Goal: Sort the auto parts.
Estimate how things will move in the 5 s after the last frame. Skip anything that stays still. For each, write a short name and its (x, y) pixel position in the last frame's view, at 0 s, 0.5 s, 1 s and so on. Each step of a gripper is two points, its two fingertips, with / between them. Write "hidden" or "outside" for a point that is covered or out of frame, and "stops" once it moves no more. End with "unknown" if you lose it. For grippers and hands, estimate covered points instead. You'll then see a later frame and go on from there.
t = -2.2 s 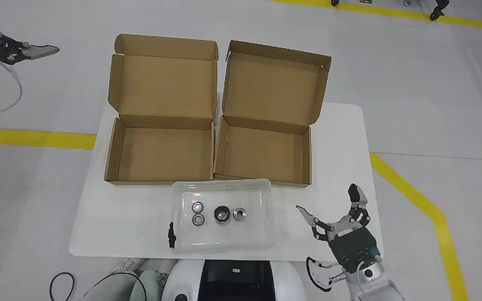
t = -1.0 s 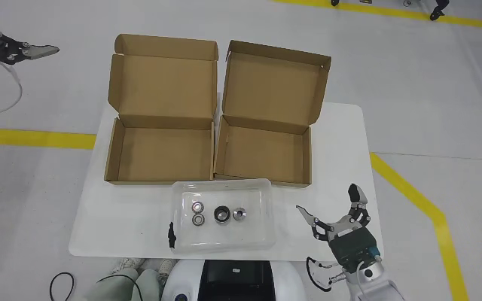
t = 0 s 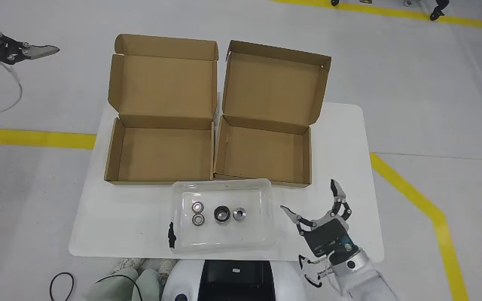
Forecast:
robot's right gripper: (279, 210)/(331, 179) (239, 221)/(276, 178) (218, 227)/(246, 180) (216, 226)/(244, 178) (218, 227)/(231, 175) (219, 227)/(230, 174) (216, 240)/(217, 188) (221, 238)/(219, 194) (222, 238)/(220, 197) (221, 236)/(218, 199) (219, 225)/(218, 206)

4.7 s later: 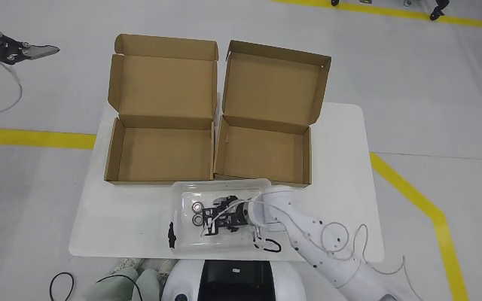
large steel cylindrical bearing: (221, 214) (215, 210) (206, 202) (217, 165) (222, 125) (217, 92) (219, 87) (217, 116) (214, 148) (220, 158) (232, 149)
robot's right gripper: (220, 229)/(219, 204) (213, 224)/(213, 205) (200, 217)/(202, 197) (199, 189)/(205, 165) (221, 142)/(228, 110) (204, 114)/(214, 72) (213, 121)/(221, 69) (205, 145)/(211, 104) (200, 178)/(202, 149) (212, 173)/(218, 153) (222, 161)/(230, 144)

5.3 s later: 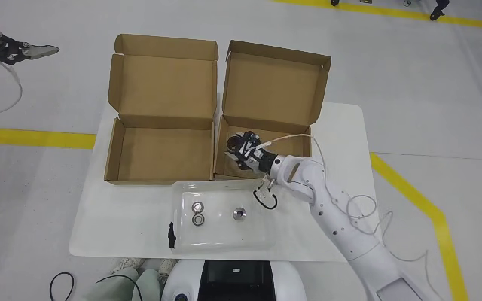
robot's right gripper: (225, 156)/(234, 141) (225, 154)/(235, 141) (226, 153)/(237, 142) (225, 154)/(235, 143) (223, 156)/(240, 139) (219, 158)/(242, 131) (211, 180)/(228, 140) (225, 219)/(232, 180) (236, 238)/(235, 197) (237, 236)/(237, 199) (237, 232)/(237, 205)

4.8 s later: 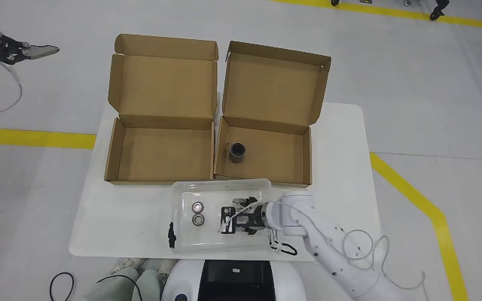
small silver metal cylinder: (240, 214) (236, 213) (222, 208) (224, 189) (224, 190) (224, 190) (225, 186) (233, 165) (240, 145) (250, 113) (259, 103)
robot's right gripper: (238, 235)/(238, 202) (236, 221)/(236, 212) (219, 217)/(219, 207) (216, 197)/(219, 187) (216, 198)/(219, 187) (216, 198)/(219, 187) (216, 198)/(219, 187) (216, 197)/(219, 187) (221, 173)/(225, 163) (243, 119)/(247, 107) (248, 112)/(251, 97)

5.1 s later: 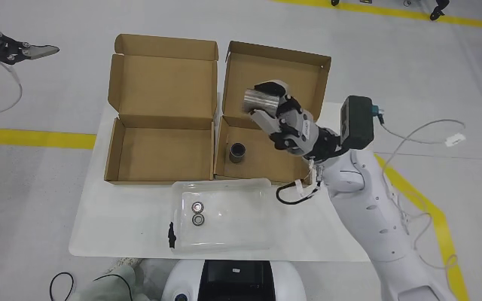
small silver metal cylinder: (261, 103) (264, 114) (262, 127) (259, 140) (263, 149) (262, 152) (258, 152) (257, 153) (257, 154) (257, 154) hidden
robot's right gripper: (254, 113)/(256, 98) (257, 129)/(259, 110) (254, 130)/(256, 116) (247, 150)/(249, 140) (257, 153)/(260, 146) (254, 160)/(257, 153) (252, 157)/(255, 150) (252, 156)/(255, 150) (249, 160)/(257, 144) (244, 155)/(252, 134) (220, 186)/(223, 152)

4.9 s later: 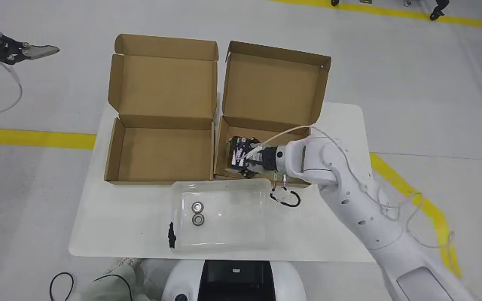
robot's right gripper: (227, 176)/(232, 144) (202, 200)/(201, 167) (198, 197)/(198, 168) (198, 197)/(198, 168) (198, 197)/(198, 168) (196, 217)/(197, 188) (193, 228)/(194, 201) (194, 225)/(195, 201) (198, 221)/(201, 198) (204, 217)/(208, 194) (197, 219)/(200, 196)

